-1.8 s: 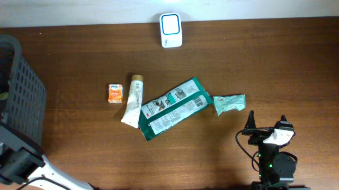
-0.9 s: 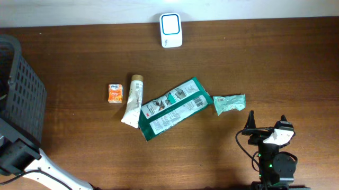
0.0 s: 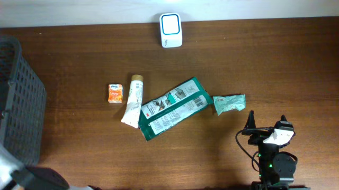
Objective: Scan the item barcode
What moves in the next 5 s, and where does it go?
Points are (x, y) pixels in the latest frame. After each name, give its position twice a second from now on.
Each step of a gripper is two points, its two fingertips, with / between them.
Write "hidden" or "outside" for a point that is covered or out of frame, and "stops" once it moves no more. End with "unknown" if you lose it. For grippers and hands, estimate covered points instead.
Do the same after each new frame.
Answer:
green-lidded jar: hidden (23, 33) (115, 60) (139, 70) (157, 78) (156, 77) (154, 77) stops
robot's left gripper: outside (11, 39)/(33, 33) (105, 60)/(122, 60) (149, 72)/(163, 77) (148, 75)/(162, 79) (141, 78)/(163, 85) (137, 64)/(161, 72) (110, 65)/(135, 67) (93, 72)/(118, 71) (85, 67)/(111, 66) (71, 68)/(98, 64)
robot's right gripper: (252, 112)/(281, 116) (252, 112)/(281, 116) (252, 112)/(281, 116) (252, 112)/(281, 116) (252, 112)/(281, 116) (252, 112)/(281, 116) (245, 114)/(273, 113) (233, 98)/(258, 95) (214, 88)/(231, 87) (158, 92)/(171, 91) (138, 96)/(150, 98)

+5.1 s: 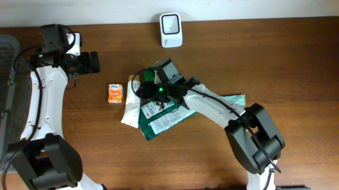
white tube with gold cap: (132, 101) (132, 101) (133, 102) (148, 102) (191, 96) (208, 98) (207, 99) (206, 98) (206, 97) (205, 94) (203, 90)
robot's right gripper: (137, 95)/(149, 96) (136, 96)/(147, 96) (134, 99)/(135, 99) (138, 95)/(139, 95) (199, 79)/(199, 79) (211, 93)/(211, 93) (200, 92)/(211, 91) (198, 105)/(215, 107) (197, 109)/(211, 112) (205, 109)/(205, 109) (200, 102)/(200, 102)

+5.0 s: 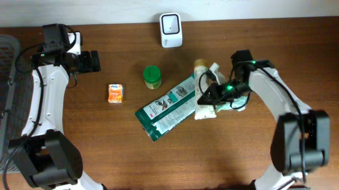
white tube with gold cap: (203, 90) (202, 74) (201, 58) (193, 46) (188, 27) (185, 10) (184, 14) (183, 17) (183, 20) (184, 20) hidden
robot's right gripper: (200, 102)/(200, 102) (192, 84)/(192, 84) (194, 78)/(194, 78) (182, 65)/(182, 65) (184, 48)/(184, 48) (195, 18)/(196, 18) (194, 21)/(194, 21) (191, 21)/(191, 21) (195, 21)/(195, 21) (195, 22)/(195, 22) (220, 20)/(220, 19)

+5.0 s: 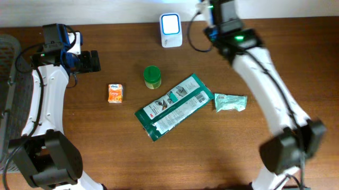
white tube with gold cap: hidden hidden (279, 88) (279, 97) stops
robot's right gripper: (220, 20)/(220, 19) (264, 75)/(264, 75) (272, 99)/(272, 99) (270, 97)/(286, 107) (249, 88)/(250, 88) (229, 104)/(229, 104) (223, 105)/(233, 107) (247, 93)/(260, 96) (239, 100)/(248, 104) (235, 102)/(240, 105) (237, 105)/(237, 105)

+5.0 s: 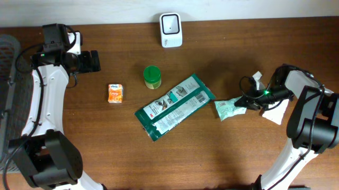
small mint-green packet: (230, 108) (234, 69) (218, 46) (194, 39) hidden hidden (176, 5) (174, 9) (172, 11) (204, 21) (257, 66)
robot's right gripper: (237, 105)/(237, 105) (242, 65)/(243, 65) (227, 44)/(227, 44) (202, 35)/(202, 35) (191, 7)/(191, 7) outside (175, 5)/(176, 5) (171, 11)/(171, 10) (173, 12)/(173, 11) (220, 15)/(220, 15) (268, 61)/(268, 61)

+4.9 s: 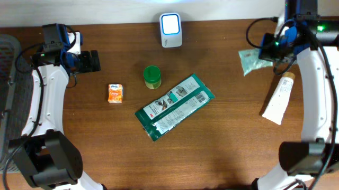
large green and white flat package: (175, 107) (175, 107) (175, 107) (175, 107) (175, 107) (175, 107) (175, 107) (175, 107) (177, 108) (193, 106) (207, 105)
small mint-green packet: (256, 61) (262, 88) stops
robot's left gripper: (71, 65)/(97, 62) (71, 65)/(97, 62) (71, 65)/(97, 62) (71, 65)/(97, 62) (71, 65)/(97, 62) (71, 64)/(97, 61) (75, 55)/(75, 55) (108, 56)/(108, 56) (111, 55)/(111, 55) (114, 55)/(114, 55) (157, 69)/(157, 69)
robot's right gripper: (265, 53)/(265, 53) (270, 83)/(271, 83) (268, 83)/(278, 87) (256, 63)/(268, 66) (206, 77)/(217, 78) (183, 110)/(192, 110) (180, 110)/(188, 111) (158, 99)/(165, 100) (155, 109)/(159, 109) (183, 105)/(187, 106) (217, 90)/(223, 92)

